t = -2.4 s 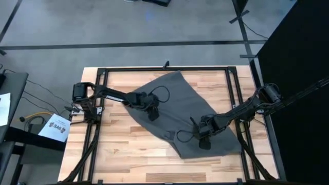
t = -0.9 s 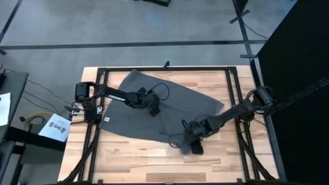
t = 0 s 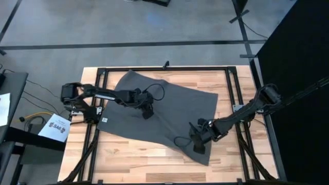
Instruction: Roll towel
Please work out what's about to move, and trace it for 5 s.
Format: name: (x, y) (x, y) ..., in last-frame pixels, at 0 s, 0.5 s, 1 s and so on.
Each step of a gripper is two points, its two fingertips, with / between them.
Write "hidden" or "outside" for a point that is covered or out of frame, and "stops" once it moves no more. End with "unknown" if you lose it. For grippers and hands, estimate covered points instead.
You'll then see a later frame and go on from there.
dark gray towel: (161, 115) (170, 114) stops
left gripper: (143, 106)/(145, 106) (132, 119)/(135, 119) (131, 123)/(134, 123) (129, 123)/(134, 122) (132, 100)/(139, 98) (130, 90)/(137, 88) (126, 85)/(135, 82) (123, 79)/(132, 75) (123, 79)/(130, 77) (124, 82)/(129, 81) (125, 83)/(127, 83)
right gripper: (197, 137)/(200, 138) (215, 133)/(218, 134) (206, 130)/(210, 131) (203, 131)/(208, 131) (200, 104)/(208, 104) (201, 95)/(210, 95) (202, 89)/(211, 90) (204, 83)/(213, 84) (204, 83)/(212, 84) (205, 85)/(209, 85) (205, 85)/(208, 85)

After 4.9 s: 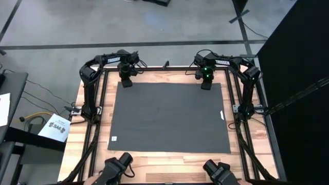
dark gray towel: (169, 118) (169, 112) (168, 105) (168, 99) (168, 101) (168, 106) (168, 111) (168, 113) (169, 114) stops
left gripper: (125, 84)/(127, 84) (123, 78)/(126, 78) (121, 73)/(124, 72) (119, 67)/(122, 67) (117, 72)/(120, 72) (116, 82)/(119, 81) (116, 96)/(118, 96) (118, 109)/(121, 109) (121, 118)/(124, 118) (122, 122)/(124, 122) (123, 123)/(125, 123)
right gripper: (205, 86)/(208, 86) (207, 80)/(210, 80) (209, 74)/(211, 74) (211, 68)/(213, 68) (213, 74)/(216, 75) (215, 84)/(217, 85) (215, 103)/(218, 103) (214, 117)/(217, 117) (215, 124)/(217, 125) (216, 125)/(219, 125) (218, 124)/(220, 125)

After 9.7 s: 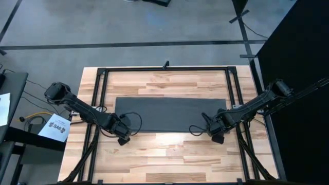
dark gray towel: (171, 115) (168, 115) (166, 115) (163, 114) (161, 114) (160, 114) (160, 113) (160, 113) (160, 112) (160, 112) (164, 112)
left gripper: (120, 126)/(125, 124) (118, 125)/(123, 123) (116, 124)/(121, 121) (115, 123)/(120, 120) (113, 123)/(118, 120) (113, 122)/(118, 119) (113, 122)/(118, 119) (113, 122)/(118, 119) (113, 122)/(118, 119) (115, 123)/(120, 120) (115, 127)/(122, 123)
right gripper: (215, 126)/(222, 127) (214, 116)/(220, 118) (213, 106)/(218, 108) (210, 107)/(214, 108) (206, 107)/(210, 107) (206, 105)/(209, 105) (206, 101)/(211, 102) (208, 100)/(212, 101) (208, 100)/(211, 101) (196, 105)/(201, 106) (185, 113)/(192, 114)

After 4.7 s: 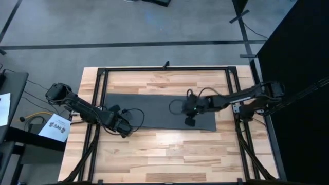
dark gray towel: (160, 112) (166, 111) (172, 111) stops
left gripper: (116, 123)/(122, 120) (115, 129)/(122, 125) (114, 134)/(122, 130) (124, 130)/(133, 128) (128, 127)/(137, 127) (132, 126)/(138, 126) stops
right gripper: (187, 110)/(195, 111) (183, 115)/(190, 116) (179, 121)/(185, 121) (171, 124)/(179, 124) (170, 126)/(178, 126) (170, 126)/(177, 126) (171, 127)/(177, 127) (172, 127)/(176, 127) (172, 128)/(175, 128) (168, 128)/(172, 128) (165, 128)/(169, 128)

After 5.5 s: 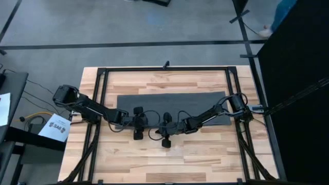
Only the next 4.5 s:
dark gray towel: (173, 110) (173, 110) (173, 110) (173, 110) (173, 111) (173, 111) (173, 114) (172, 117) (172, 121) (171, 122)
left gripper: (135, 125)/(143, 125) (139, 125)/(145, 125) (140, 125)/(143, 125) (140, 125)/(143, 125) (140, 125)/(142, 125) (140, 125)/(142, 125) (140, 129)/(142, 129) (139, 133)/(142, 134) (139, 138)/(141, 139) (138, 140)/(141, 141)
right gripper: (165, 128)/(169, 128) (165, 128)/(169, 128) (165, 128)/(169, 128) (165, 128)/(169, 128) (164, 126)/(168, 126) (166, 126)/(168, 126) (166, 119)/(168, 119) (165, 117)/(168, 117) (165, 106)/(168, 107) (165, 106)/(168, 106)

